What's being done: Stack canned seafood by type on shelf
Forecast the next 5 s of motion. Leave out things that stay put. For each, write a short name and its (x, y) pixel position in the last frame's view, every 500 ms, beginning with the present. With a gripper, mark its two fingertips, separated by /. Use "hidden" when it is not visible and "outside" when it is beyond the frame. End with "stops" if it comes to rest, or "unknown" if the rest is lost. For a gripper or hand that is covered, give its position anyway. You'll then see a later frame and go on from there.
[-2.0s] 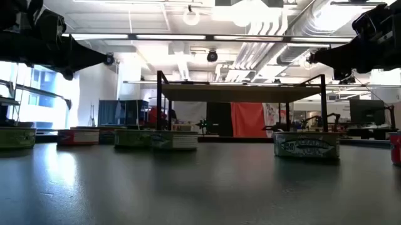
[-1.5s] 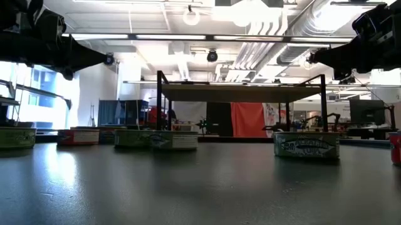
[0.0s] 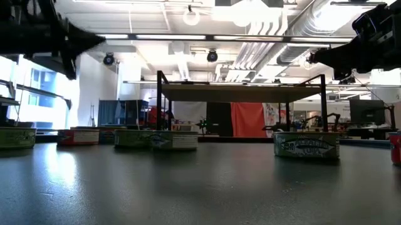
right gripper: (312, 57)/(312, 57) (312, 57)/(312, 57) (323, 34)/(316, 35) (331, 11)/(319, 10) (310, 37)/(309, 37) (300, 61)/(305, 72) (289, 82)/(299, 98) (290, 97)/(296, 106) (291, 102)/(301, 110) (290, 123)/(304, 129) (290, 134)/(306, 135)

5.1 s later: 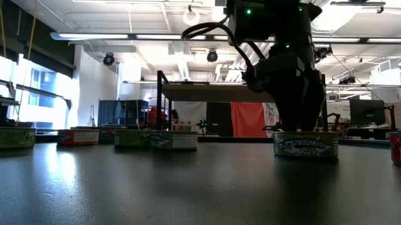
green tuna can: (306, 145) (306, 145) (306, 145) (306, 145) (303, 145) (297, 145) (293, 145) (288, 145) (281, 144) (278, 144) (264, 143)
left gripper: outside outside (245, 43)/(244, 44) (274, 79)/(272, 80) (295, 121)/(293, 123) (280, 129)/(278, 130) (272, 125)/(271, 126) (266, 131)/(264, 131) (255, 129)/(253, 130) (255, 129)/(254, 130) (245, 132)/(243, 133)
right gripper: (290, 136)/(306, 136) (300, 93)/(313, 101) (337, 65)/(347, 70) (360, 61)/(366, 63) (359, 66)/(361, 66) (342, 66)/(345, 67) (337, 67)/(340, 67) (338, 77)/(340, 78) (334, 123)/(337, 123) (306, 138)/(309, 138) (291, 132)/(294, 132)

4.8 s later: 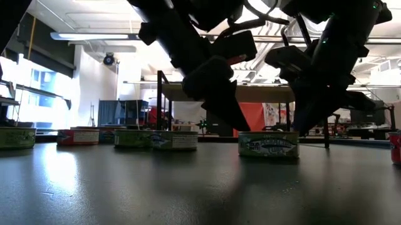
green tuna can: (269, 144) (258, 141) (233, 125) (247, 126) (260, 126) (267, 127) (267, 124) (270, 55) (276, 65) (277, 77) (278, 83)
left gripper: (249, 132)/(247, 133) (237, 132)/(236, 133) (212, 136)/(210, 136) (198, 131)/(197, 131) (179, 103)/(177, 103) (143, 46)/(141, 46) outside outside outside outside outside
right gripper: (297, 136)/(300, 136) (283, 127)/(286, 127) (258, 95)/(259, 94) (269, 79)/(268, 80) (280, 76)/(269, 83) (285, 103)/(262, 110) (273, 119)/(262, 118) (268, 49)/(265, 49) (273, 64)/(275, 64) (272, 78)/(276, 75) (270, 84)/(274, 78)

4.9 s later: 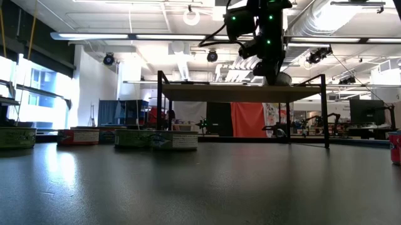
green tuna can: (6, 138) (6, 138) (6, 138) (6, 138) (6, 138) (6, 138) (6, 138) (7, 139) (78, 142) (152, 143) (225, 144)
left gripper: outside outside outside outside outside (19, 86)/(21, 86) (1, 124)/(3, 123) (10, 131)/(12, 130) (90, 129)/(91, 129) (152, 94)/(152, 95) (215, 59)/(212, 61)
right gripper: (271, 84)/(275, 78) (268, 84)/(270, 77) (260, 43)/(264, 39) (258, 18)/(264, 15) (267, 15)/(271, 12) (276, 12)/(279, 9) (294, 14)/(297, 13) outside outside outside outside

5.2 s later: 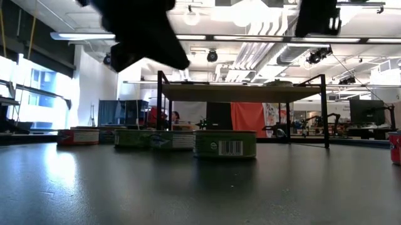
green tuna can: (225, 144) (225, 144) (217, 144) (216, 144) (206, 146) (204, 146) (204, 146) (210, 141) (215, 136) (226, 132) (245, 128)
left gripper: (187, 66)/(185, 67) (211, 104)/(209, 105) (214, 129)/(212, 130) (222, 129)/(220, 129) (207, 129)/(206, 130) (195, 123)/(193, 124) (193, 124)/(190, 125) (207, 125)/(205, 126) (221, 126)/(219, 127) (220, 134)/(217, 134) (194, 152)/(192, 152)
right gripper: (298, 36)/(301, 36) (244, 115)/(247, 115) (230, 130)/(232, 130) (241, 119)/(243, 120) (239, 137)/(241, 137) (237, 141)/(239, 141) (237, 141)/(240, 141) (230, 123)/(233, 123) (223, 106)/(226, 106) (219, 87)/(222, 86) (222, 64)/(225, 63)

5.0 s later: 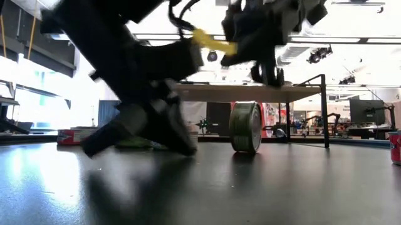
green tuna can: (245, 128) (254, 128) (257, 129) (255, 129) (253, 128) (251, 128) (252, 128) (253, 128) (257, 64) (262, 18) (269, 48)
left gripper: (194, 152)/(192, 152) (148, 101)/(147, 101) (135, 47)/(134, 49) (134, 50)/(132, 52) (132, 53)/(131, 55) (130, 56)/(129, 58) (130, 57)/(129, 58) (130, 57)/(128, 59) (135, 37)/(134, 39) (149, 21)/(148, 22) (199, 14)/(197, 16)
right gripper: (222, 64)/(225, 63) (242, 66)/(236, 59) (254, 96)/(232, 86) (258, 95)/(229, 86) (261, 94)/(226, 87) (264, 93)/(224, 87) (268, 107)/(229, 102) (273, 121)/(234, 118) (272, 60)/(246, 54) (272, 17)/(258, 9) (278, 47)/(269, 39)

